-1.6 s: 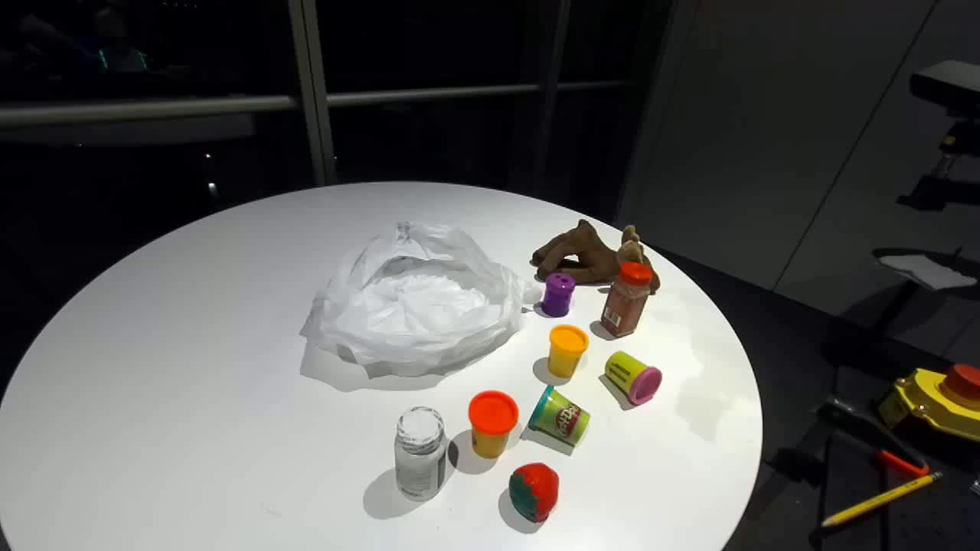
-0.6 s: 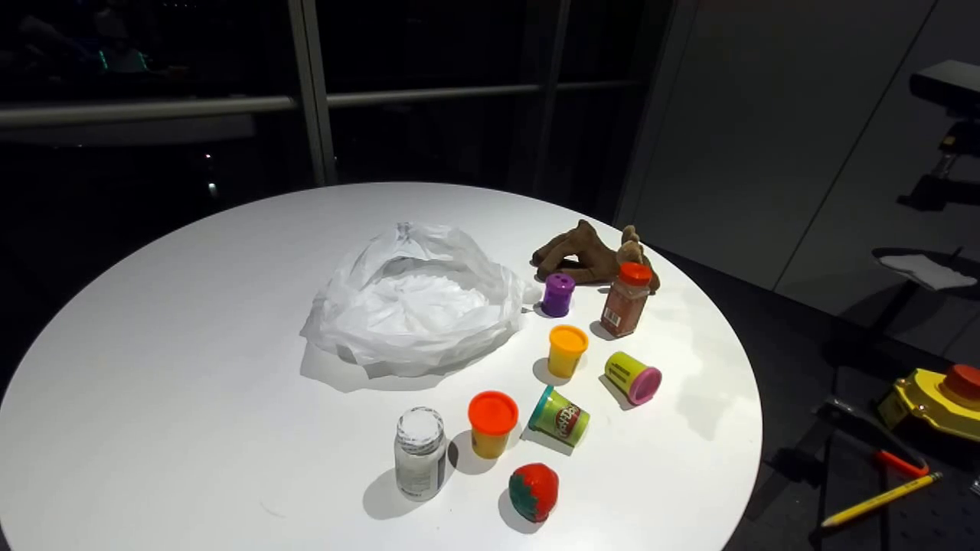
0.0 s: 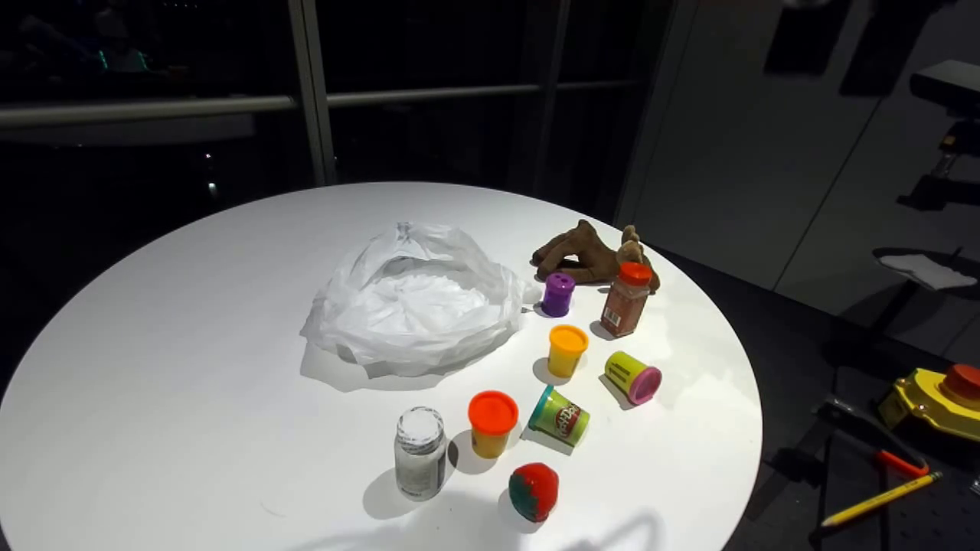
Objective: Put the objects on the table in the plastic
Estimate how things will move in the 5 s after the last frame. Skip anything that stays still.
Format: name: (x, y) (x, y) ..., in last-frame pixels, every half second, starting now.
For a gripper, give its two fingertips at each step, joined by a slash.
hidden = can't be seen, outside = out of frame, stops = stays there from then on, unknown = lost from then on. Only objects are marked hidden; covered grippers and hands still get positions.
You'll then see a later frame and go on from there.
spice jar with red lid: (626, 300) (626, 300) (626, 300) (626, 300) (626, 300) (626, 300) (627, 299) (625, 287) (596, 263) (506, 244) (445, 243)
gripper: (854, 99)/(788, 85) (746, 248)/(682, 265) (717, 289)/(658, 309) (700, 289)/(642, 299) (680, 272)/(624, 275) (662, 276)/(607, 275) (656, 281)/(609, 282) (646, 275)/(619, 277) (618, 227)/(588, 225) (505, 179)/(470, 170) (462, 232)/(431, 228)

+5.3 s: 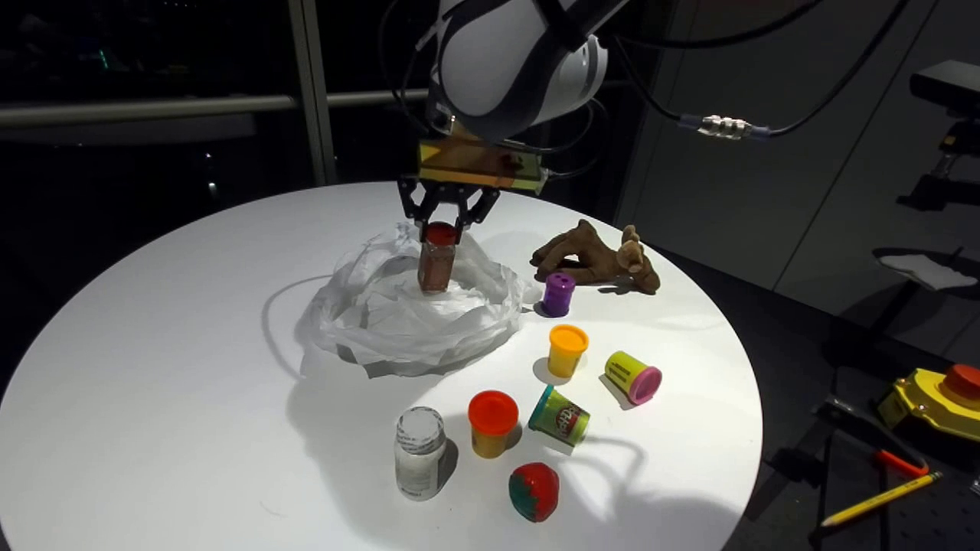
small purple tub: (557, 295) (557, 295) (557, 295) (557, 295) (557, 295) (557, 295) (557, 295) (557, 295) (558, 292) (551, 255) (508, 197)
gripper: (454, 241)/(424, 239) (461, 230)/(410, 233) (495, 175)/(432, 169) (597, 230)/(534, 229) (640, 274)/(577, 267) (628, 283)/(568, 268) (603, 282)/(547, 267) (592, 292)/(540, 278) (576, 291)/(548, 283) (578, 247)/(549, 239) (523, 187)/(490, 176)

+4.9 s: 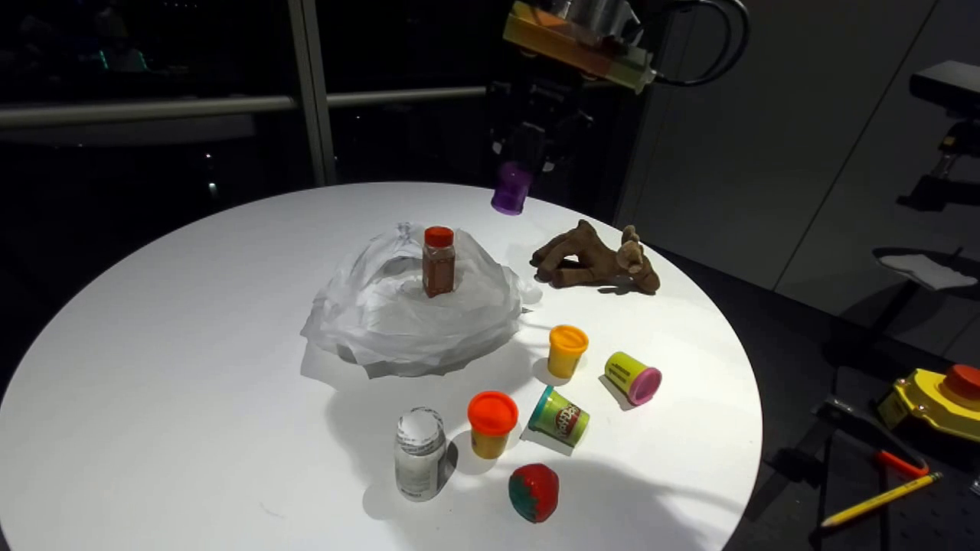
small purple tub: (511, 188) (487, 253) (472, 289) stops
gripper: (533, 184)/(501, 173) (491, 261)/(457, 253) (493, 286)/(462, 281) (492, 271)/(463, 265) (489, 271)/(460, 265) (506, 256)/(454, 243) (546, 208)/(486, 189) (596, 256)/(526, 251) (621, 327)/(555, 341) (617, 343)/(555, 354) (608, 350)/(547, 354)

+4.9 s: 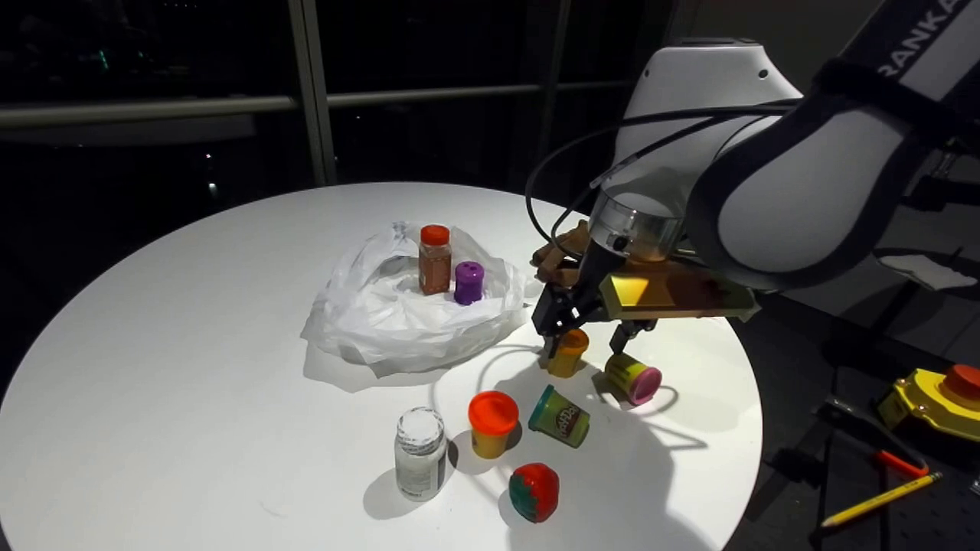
yellow tub with orange lid: (567, 350) (567, 350) (544, 295) (517, 246) (484, 251) (473, 288) (471, 304) stops
gripper: (611, 351)/(550, 355) (589, 343)/(539, 345) (579, 341)/(545, 343) (527, 219)/(491, 218) (498, 254)/(465, 255) (485, 282)/(452, 284) (492, 296)/(447, 298) (493, 229)/(430, 223) (544, 282)/(471, 292) (615, 348)/(552, 387) (632, 377)/(591, 432)

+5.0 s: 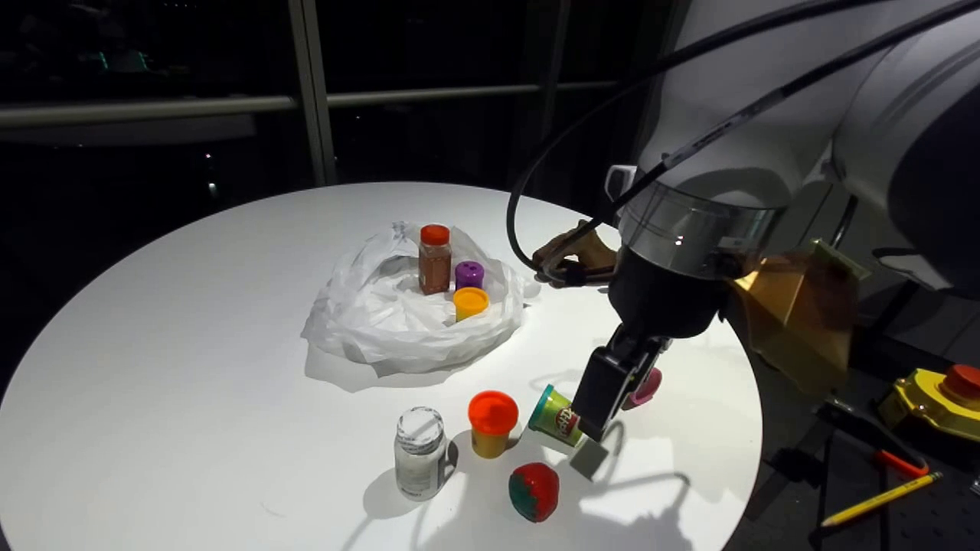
green Play-Doh tub with teal lid: (559, 416) (559, 416) (559, 416) (559, 416) (559, 415) (548, 385) (497, 299) (442, 286) (407, 288) (378, 289) (366, 302)
gripper: (632, 377)/(591, 432) (629, 412)/(600, 469) (606, 401)/(578, 453) (586, 398)/(555, 448) (569, 406)/(545, 442) (561, 388)/(544, 406) (501, 293)/(477, 299) (450, 293)/(421, 295) (409, 285)/(381, 283) (387, 295)/(358, 293) (399, 254)/(336, 243)

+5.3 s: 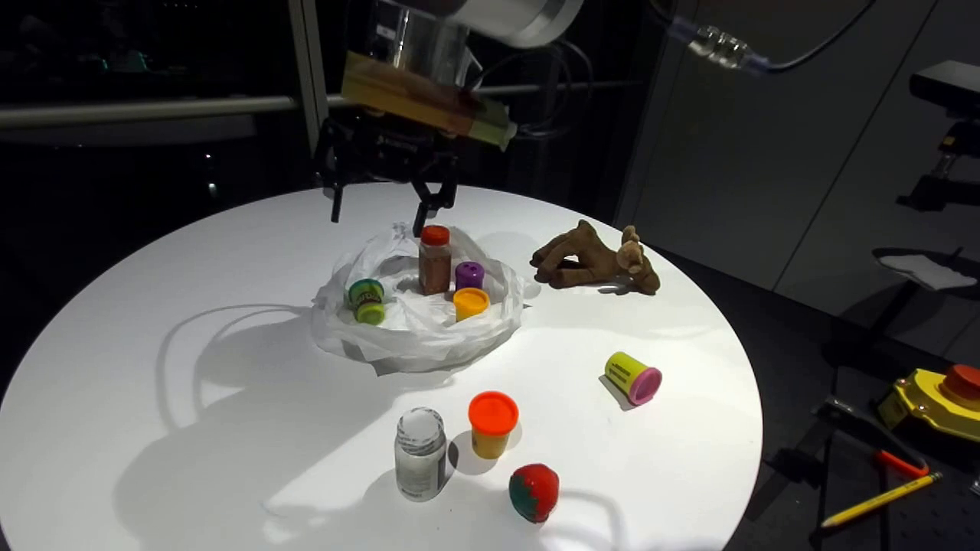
white bottle: (420, 453) (420, 453) (420, 453) (420, 453) (420, 453) (420, 453) (420, 453) (423, 454) (421, 360) (417, 293) (413, 276)
gripper: (415, 232)/(340, 219) (414, 288)/(302, 282) (453, 408)/(340, 426) (483, 414)/(382, 433) (489, 400)/(397, 406) (477, 401)/(383, 404) (467, 416)/(375, 422) (449, 433)/(403, 438) (443, 363)/(398, 365) (444, 247)/(407, 242) (433, 266)/(403, 261)

